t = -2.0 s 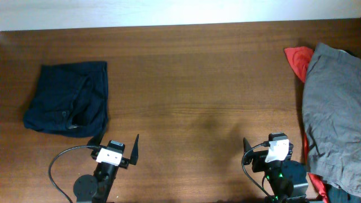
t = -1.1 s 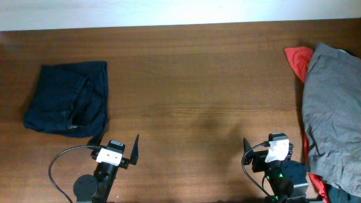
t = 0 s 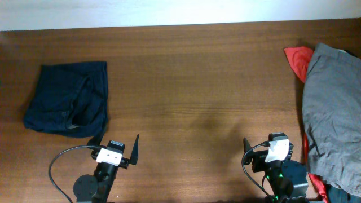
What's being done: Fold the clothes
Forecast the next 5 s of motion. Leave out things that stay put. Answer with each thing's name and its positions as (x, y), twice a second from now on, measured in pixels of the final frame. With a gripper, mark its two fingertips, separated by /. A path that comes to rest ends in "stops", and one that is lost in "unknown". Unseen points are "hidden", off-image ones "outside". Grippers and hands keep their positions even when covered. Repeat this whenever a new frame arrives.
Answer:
robot's left gripper: (107, 126)/(137, 135) (107, 126)/(137, 135) (104, 124)/(135, 133) (92, 83)/(125, 91) (95, 52)/(127, 59) (101, 55)/(131, 61) (105, 61)/(134, 65) stops
robot's right gripper: (245, 139)/(272, 135) (245, 139)/(272, 135) (234, 137)/(259, 128) (239, 113)/(266, 110) (233, 73)/(258, 78) (309, 44)/(327, 61) (311, 50)/(322, 62) (320, 55)/(320, 55) (320, 23)/(338, 34) (305, 44)/(321, 56) (319, 58)/(324, 62)

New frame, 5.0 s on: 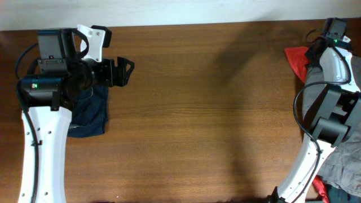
gray shorts: (335, 122) (338, 120) (280, 113) (236, 127) (220, 130) (219, 130) (219, 130) (190, 110) (174, 99) stops
robot's left gripper: (106, 61)/(133, 65) (105, 61)/(132, 65) (65, 45)/(102, 48) (35, 50)/(79, 49) (93, 49)/(101, 50) (172, 76)/(172, 76) (199, 106)/(199, 106) (171, 82)/(171, 82) (130, 75)/(130, 75) (133, 79)/(133, 79) (133, 81)/(133, 81)
robot's right gripper: (319, 58)/(324, 62) (329, 38)/(329, 38) (224, 44)/(225, 43) (136, 124)/(146, 112) (197, 80)/(216, 76) (238, 69)/(253, 74) (240, 68)/(254, 74) (240, 68)/(254, 74) (242, 67)/(262, 72) (230, 67)/(242, 67) (254, 68)/(255, 68)

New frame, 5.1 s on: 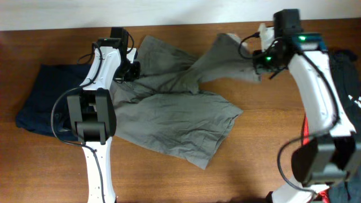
gray shorts: (174, 100) (173, 103) (173, 103) (173, 97) (174, 95) (175, 99) (175, 99) (175, 98) (175, 98) (176, 97) (177, 93)
robot's left gripper: (134, 81)/(134, 81) (133, 82)/(133, 82) (132, 83)/(132, 83) (132, 83)/(132, 83) (132, 84)/(132, 84) (131, 85)/(131, 85) (130, 75)/(131, 75) (138, 75)/(139, 75) stops
robot's right gripper: (261, 66)/(262, 66) (252, 68)/(272, 66) (231, 71)/(244, 72) (234, 43)/(234, 43) (247, 69)/(252, 68) (249, 64)/(265, 65) (226, 72)/(232, 75) (233, 46)/(235, 46) (249, 45)/(259, 48) (239, 71)/(247, 77) (247, 34)/(248, 34)

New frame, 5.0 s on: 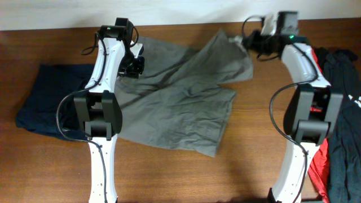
gray shorts: (177, 93) (183, 93) (189, 92) (190, 92) stops
robot's left gripper: (137, 77)/(139, 77) (137, 78)/(139, 78) (137, 76)/(143, 76) (141, 81)/(147, 81) (141, 81)/(148, 81) (140, 81)/(147, 82) (119, 57)/(128, 57) (78, 40)/(97, 40) (84, 99)/(99, 96) (92, 114)/(107, 110) (93, 115)/(108, 111)
robot's right gripper: (245, 38)/(246, 39) (266, 31)/(276, 38) (241, 39)/(256, 42) (250, 52)/(254, 52) (263, 53)/(263, 53) (267, 78)/(279, 81) (266, 63)/(279, 65) (282, 89)/(305, 94) (253, 129)/(271, 136) (212, 152)/(225, 160) (222, 152)/(227, 158)

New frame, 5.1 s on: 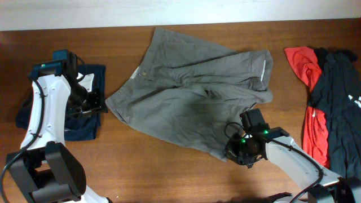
gray shorts: (193, 93) (198, 99) (204, 105) (202, 108) (195, 110) (188, 111) stops
robot's left gripper: (93, 115)/(108, 111) (97, 113)/(112, 109) (126, 113)/(140, 113) (135, 124)/(135, 124) (113, 137)/(119, 136) (123, 110)/(126, 109) (168, 102)/(175, 106) (176, 99)/(184, 104) (175, 94)/(184, 100) (168, 98)/(178, 105) (167, 102)/(178, 109)
robot's right gripper: (226, 155)/(227, 156) (260, 173)/(260, 173) (261, 171)/(261, 171) (261, 171)/(261, 171) (255, 162)/(262, 167) (252, 114)/(257, 116) (242, 88)/(245, 89) (252, 60)/(255, 62) (256, 102)/(259, 104) (255, 78)/(263, 81) (234, 78)/(241, 79)

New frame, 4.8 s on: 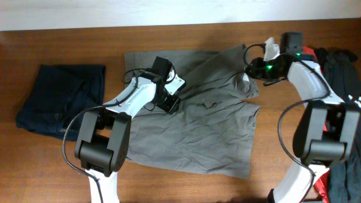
robot's right gripper: (243, 71)/(251, 73) (240, 84)/(240, 84) (259, 79)/(260, 79) (260, 75)/(270, 77) (257, 84)/(266, 86) (256, 88)/(258, 88) (259, 85)/(266, 86) (255, 86)/(257, 87) (270, 94)/(270, 94) (280, 99)/(283, 100) (264, 56)/(270, 59)

